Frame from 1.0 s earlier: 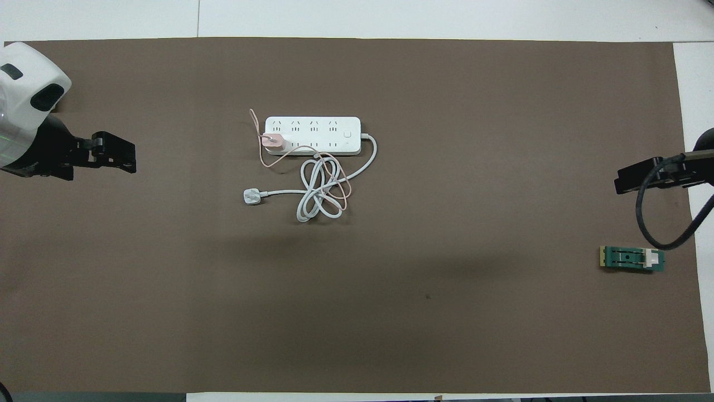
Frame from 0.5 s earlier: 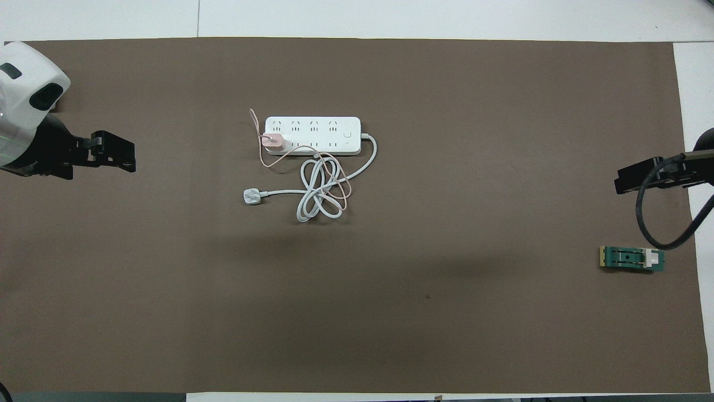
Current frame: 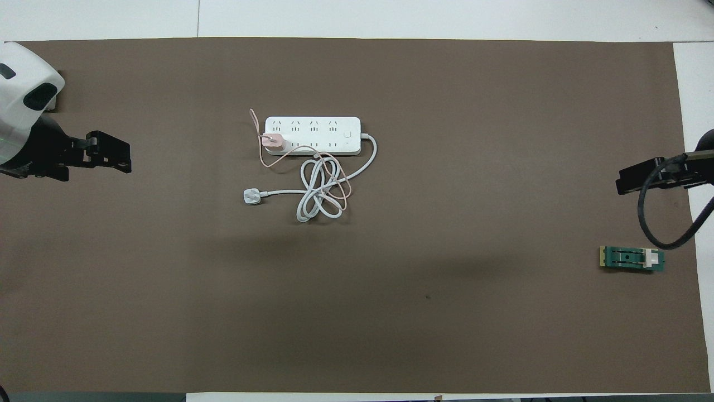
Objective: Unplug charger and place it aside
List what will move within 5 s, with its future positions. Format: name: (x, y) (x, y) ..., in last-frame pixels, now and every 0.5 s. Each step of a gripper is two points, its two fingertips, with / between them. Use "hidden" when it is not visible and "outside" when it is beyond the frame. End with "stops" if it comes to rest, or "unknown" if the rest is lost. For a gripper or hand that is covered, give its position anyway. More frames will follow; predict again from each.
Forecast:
robot's left gripper: (117, 164)/(58, 175) (136, 153)/(85, 182) (184, 121)/(155, 164) (243, 108)/(239, 151) (260, 114)/(261, 155) (267, 123)/(268, 162) (269, 124)/(271, 162) (270, 127)/(272, 156) (272, 136)/(272, 147) (272, 135)/(272, 147) (257, 127)/(258, 140)
robot's right gripper: (684, 183)/(623, 188) (620, 191)/(563, 178) (503, 179)/(466, 146) (419, 153)/(401, 110) (363, 156)/(355, 116) (346, 151)/(343, 113) (331, 157)/(327, 120) (337, 153)/(333, 116) stops

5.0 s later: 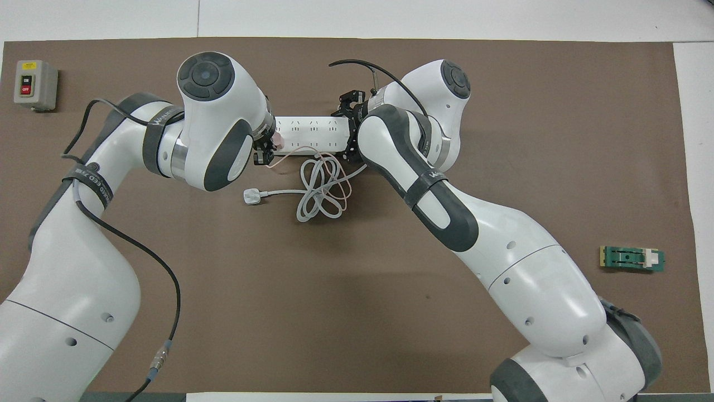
pink charger: (271, 140) (173, 128) (110, 136) (127, 156) (136, 166) stops
robot's left gripper: (262, 129)/(262, 142) (175, 121)/(172, 135) (96, 142)/(88, 154) (106, 164)/(94, 179) (97, 156)/(55, 186) (90, 180)/(32, 194) (117, 197)/(54, 200) (113, 195)/(53, 192) (111, 193)/(51, 189) (106, 191)/(46, 188) (101, 190)/(40, 187)
robot's right gripper: (338, 153)/(333, 118) (338, 154)/(333, 118) (350, 137)/(345, 97) (405, 129)/(396, 84) (519, 139)/(486, 98) (616, 141)/(562, 127) (683, 172)/(620, 175) (677, 178)/(615, 181) stops

